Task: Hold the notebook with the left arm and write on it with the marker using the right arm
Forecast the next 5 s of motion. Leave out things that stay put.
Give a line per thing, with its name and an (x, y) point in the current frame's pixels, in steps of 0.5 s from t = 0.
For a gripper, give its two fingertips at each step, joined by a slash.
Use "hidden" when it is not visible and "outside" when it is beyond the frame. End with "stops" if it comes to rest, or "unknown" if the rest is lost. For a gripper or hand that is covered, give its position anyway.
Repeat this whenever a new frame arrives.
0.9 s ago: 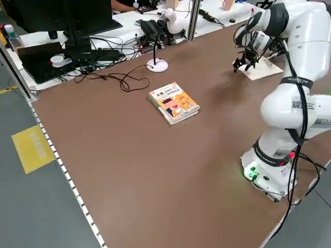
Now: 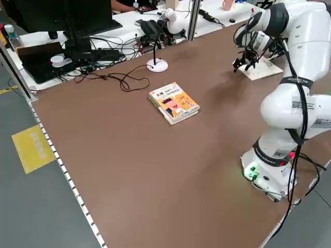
marker pen: (273, 56) (273, 57) (273, 57) (273, 57) (274, 57) hidden hidden hidden (282, 37) stops
left gripper: (235, 72)/(246, 70) (235, 72)/(246, 70) (235, 72)/(246, 70) (235, 72)/(246, 70) (235, 72)/(246, 70) (235, 72)/(246, 70) (235, 72)/(246, 70) (233, 66)/(244, 64) (234, 51)/(245, 49) (228, 38)/(239, 35) (218, 25)/(230, 23)
right gripper: (271, 54)/(274, 56) (271, 55)/(274, 57) (271, 55)/(274, 57) (271, 55)/(275, 57) (272, 55)/(275, 57) outside outside outside (280, 36)/(283, 38) stops

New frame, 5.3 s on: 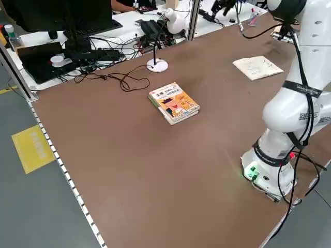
marker pen: (280, 38) (279, 41) (278, 45) stops
left gripper: (213, 18)/(224, 16) (203, 15)/(215, 12) (193, 11)/(206, 9) (188, 12)/(201, 11) (185, 13)/(199, 11) (186, 11)/(201, 10) (186, 10)/(201, 9) (182, 9)/(199, 8) (182, 10)/(199, 9) stops

